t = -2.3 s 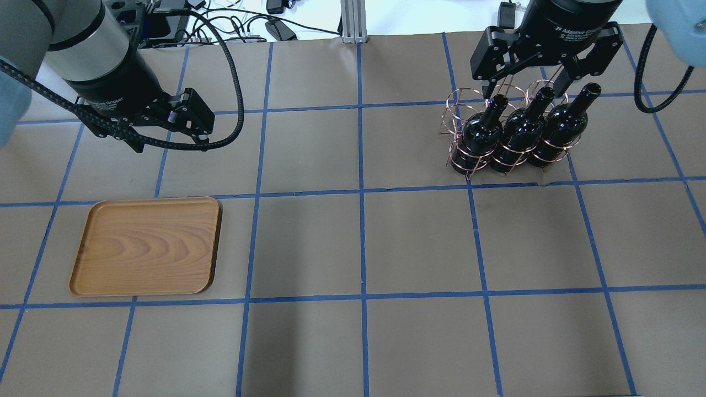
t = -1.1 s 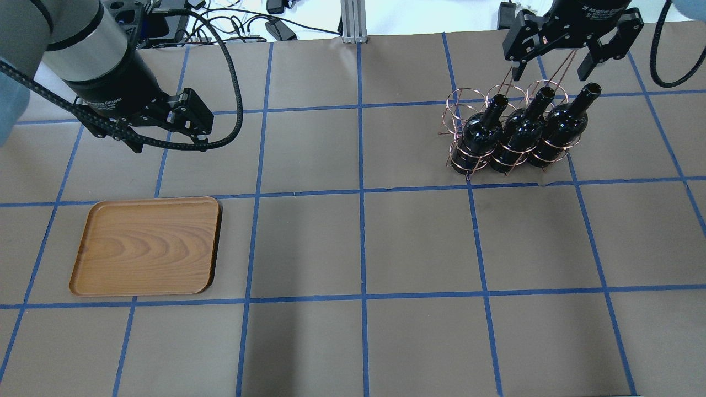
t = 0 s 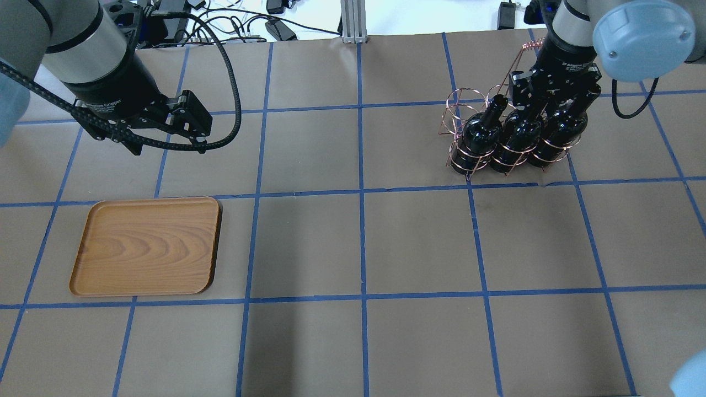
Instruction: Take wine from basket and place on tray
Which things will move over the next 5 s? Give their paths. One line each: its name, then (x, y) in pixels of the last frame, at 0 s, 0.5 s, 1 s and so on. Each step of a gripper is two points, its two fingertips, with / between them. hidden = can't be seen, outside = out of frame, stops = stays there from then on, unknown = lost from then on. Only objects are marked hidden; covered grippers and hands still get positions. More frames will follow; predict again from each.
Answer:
dark wine bottle: (522, 131) (522, 131) (522, 131) (523, 129) (524, 126) (536, 113) (550, 129) (493, 186) (414, 210) (347, 213) (310, 218)
robot's left gripper: (140, 149)/(200, 147) (140, 151)/(200, 149) (140, 151)/(199, 149) (139, 151)/(199, 149) (139, 151)/(199, 149) (138, 151)/(198, 149) (138, 151)/(198, 149) (137, 151)/(197, 149) (108, 144)/(167, 143) (95, 143)/(154, 143) (90, 142)/(148, 143)
robot's right gripper: (521, 112)/(552, 109) (537, 108)/(538, 108) (530, 105)/(548, 104) (528, 97)/(553, 95) (534, 94)/(551, 93) (549, 73)/(568, 71) (573, 81)/(595, 79) (511, 154)/(534, 155) (409, 178)/(429, 181) (324, 182)/(342, 185) (293, 191)/(311, 194)

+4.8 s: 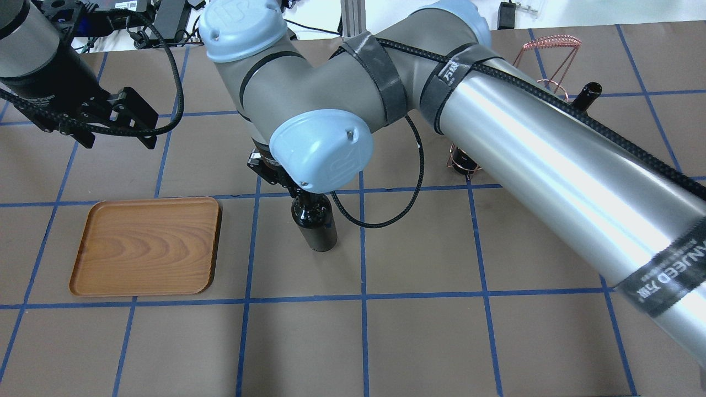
dark wine bottle: (313, 218) (305, 218) (302, 218) (302, 218) (302, 218) (302, 218) (302, 218) (302, 218) (304, 219) (305, 217) (258, 190)
robot's left gripper: (90, 142)/(149, 143) (90, 142)/(148, 143) (92, 143)/(150, 144) (100, 147)/(159, 148) (157, 153)/(214, 158) (227, 171)/(283, 175) (258, 189)/(309, 195) (270, 194)/(314, 199) (276, 197)/(308, 201) (283, 199)/(300, 201) (245, 165)/(263, 168)
robot's right gripper: (299, 190)/(317, 193) (287, 190)/(305, 193) (281, 189)/(314, 195) (310, 147)/(364, 151) (411, 116)/(471, 112) (472, 126)/(533, 119) (484, 118)/(547, 110) stops

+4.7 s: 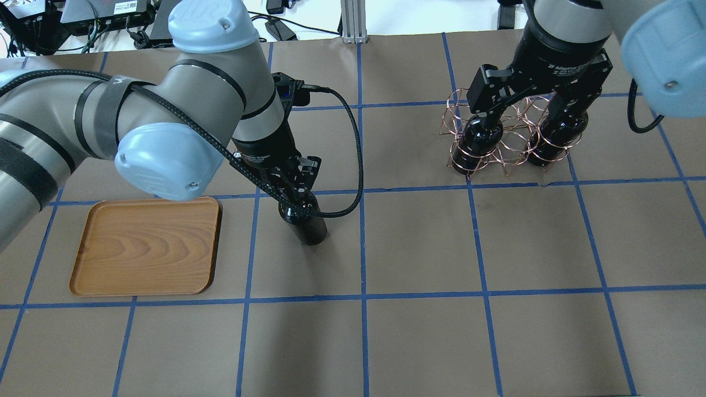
dark wine bottle: (302, 214) (234, 178) (163, 174) (122, 202) (117, 223) (116, 229) stops
robot's left gripper: (279, 193)/(296, 195) (212, 150)/(231, 154) (125, 140)/(144, 144) (76, 173)/(94, 177) (67, 199)/(84, 201) (68, 201)/(84, 203) (69, 200)/(86, 202) (68, 200)/(86, 202) (39, 189)/(89, 194) (53, 158)/(113, 162) (117, 148)/(177, 147)

